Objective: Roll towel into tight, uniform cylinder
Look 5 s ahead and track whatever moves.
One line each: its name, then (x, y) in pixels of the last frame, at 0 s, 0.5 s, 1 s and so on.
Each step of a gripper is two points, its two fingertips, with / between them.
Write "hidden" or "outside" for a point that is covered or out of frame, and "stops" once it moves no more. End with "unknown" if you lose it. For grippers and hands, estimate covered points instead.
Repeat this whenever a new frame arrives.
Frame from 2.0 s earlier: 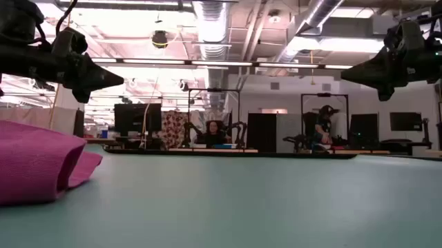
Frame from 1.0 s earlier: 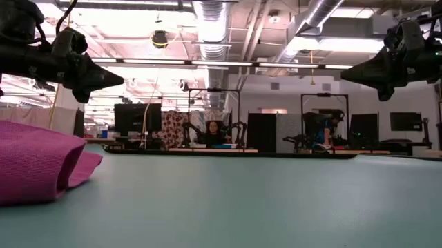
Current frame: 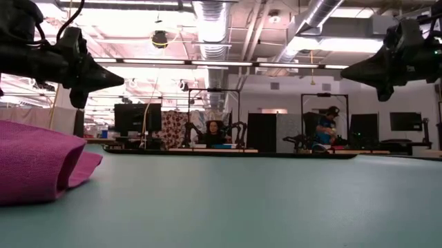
magenta towel: (37, 163) (37, 163) (37, 163) (37, 163) (37, 163) (37, 163) (37, 163) (39, 162) (73, 151) (128, 140) (156, 149)
left gripper: (125, 82)/(124, 81) (116, 49)/(114, 47) (79, 87)/(72, 86) (17, 138)/(3, 138) (19, 141)/(0, 141) (21, 140)/(0, 140) (31, 143)/(14, 143) (40, 146)/(26, 145) (61, 129)/(48, 128) (89, 103)/(79, 102) (87, 105)/(83, 106)
right gripper: (340, 73)/(340, 75) (340, 61)/(340, 63) (338, 60)/(339, 63) (339, 61)/(340, 64) (305, 65)/(307, 69) (175, 92)/(182, 103) (116, 118)/(133, 143) (74, 140)/(95, 170) (146, 120)/(150, 127) (242, 83)/(246, 87) (289, 92)/(294, 96)

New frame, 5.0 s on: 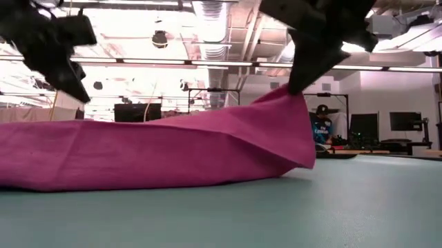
magenta towel: (156, 149) (156, 154) (156, 154) (161, 154) (173, 154) (178, 154) (178, 154) (178, 154) (178, 154) (179, 154) (174, 148)
left gripper: (89, 101)/(86, 103) (62, 146)/(48, 148) (61, 153)/(45, 154) (96, 125)/(89, 127) (68, 142)/(55, 143) (57, 151)/(40, 153) (55, 150)/(39, 152) (51, 150)/(35, 152) (54, 149)/(42, 152) (53, 151)/(47, 152) (78, 121)/(75, 123)
right gripper: (289, 91)/(294, 94) (293, 110)/(298, 114) (293, 112)/(298, 116) (298, 115)/(304, 118) (314, 111)/(320, 115) (320, 110)/(325, 114) (320, 110)/(326, 114) (320, 110)/(326, 114) (317, 109)/(323, 114) (319, 110)/(325, 115) (310, 98)/(315, 102)

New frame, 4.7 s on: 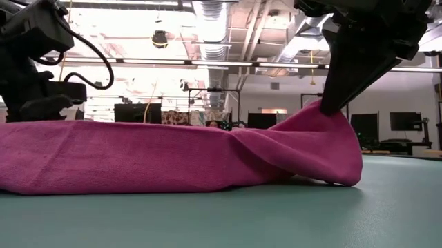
magenta towel: (180, 154) (170, 142) (184, 123) (215, 119) (216, 142) (210, 148) (206, 153) (206, 153) (204, 153) (201, 136) (195, 134)
left gripper: (52, 152)/(50, 153) (100, 95)/(97, 97) (133, 43)/(130, 46) (123, 48)/(121, 51) (92, 99)/(89, 102) (78, 111)/(75, 115) (67, 121)/(63, 125) (66, 121)/(62, 126) (66, 122)/(62, 126) (86, 73)/(83, 76) (82, 61)/(79, 65)
right gripper: (320, 111)/(326, 115) (301, 86)/(305, 90) (285, 52)/(289, 56) (292, 54)/(297, 57) (318, 99)/(323, 103) (333, 97)/(339, 102) (340, 104)/(346, 108) (320, 139)/(326, 143) (323, 155)/(329, 158) (320, 137)/(324, 139) (335, 129)/(341, 132)

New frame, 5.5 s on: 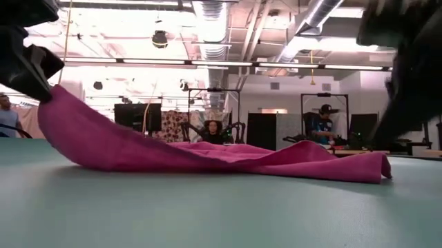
magenta towel: (186, 151) (188, 154) (186, 154) (192, 150) (215, 120) (216, 109) (211, 99) (202, 77) (225, 96) (242, 110) (243, 121)
left gripper: (53, 97)/(49, 102) (52, 103)/(48, 107) (48, 103)/(44, 108) (66, 83)/(63, 88) (103, 24)/(100, 28) (127, 24)/(124, 27) (135, 34)/(132, 37) outside outside (90, 42)/(87, 47) (102, 53)/(99, 57)
right gripper: (363, 144)/(373, 148) (376, 147)/(387, 152) (374, 167)/(385, 177) (387, 160)/(395, 166) (344, 77)/(349, 81) (297, 46)/(301, 48) (277, 38)/(281, 39) outside outside (397, 33)/(402, 38) (368, 49)/(373, 52)

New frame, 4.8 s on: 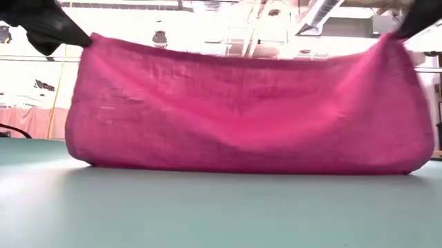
magenta towel: (249, 114) (233, 131) (239, 135) (244, 140) (244, 142) (244, 151) (249, 162) stops
left gripper: (93, 41)/(89, 46) (117, 70)/(113, 74) (129, 81)/(126, 85) (141, 92)/(138, 95) (141, 95)/(139, 99) (141, 101)/(138, 104) (144, 96)/(141, 100) (146, 77)/(142, 82) (152, 121)/(148, 125) (152, 134)/(147, 138) (147, 138)/(141, 143)
right gripper: (393, 35)/(399, 39) (329, 70)/(334, 72) (333, 79)/(338, 82) (337, 89)/(342, 91) (335, 93)/(340, 94) (331, 96)/(337, 97) (322, 80)/(327, 83) (377, 105)/(383, 108) (331, 143)/(338, 146) (320, 153)/(327, 154) (345, 150)/(352, 153)

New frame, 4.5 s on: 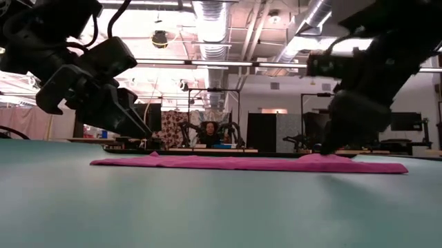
magenta towel: (250, 163) (250, 163) (250, 163) (250, 163) (250, 163) (255, 164) (260, 164) (265, 165) (276, 166) stops
left gripper: (152, 134)/(147, 138) (147, 138)/(141, 143) (143, 142)/(135, 147) (144, 142)/(135, 147) (139, 145)/(128, 149) (133, 150)/(123, 157) (128, 155)/(118, 165) (123, 159)/(118, 164) stops
right gripper: (320, 153)/(327, 154) (345, 150)/(352, 153) (369, 147)/(378, 151) (368, 149)/(377, 152) (365, 167)/(369, 170) (371, 168)/(375, 171) (376, 169)/(380, 172) (378, 171)/(383, 173) (395, 143)/(402, 150) (314, 133)/(321, 137) (308, 147)/(318, 153)

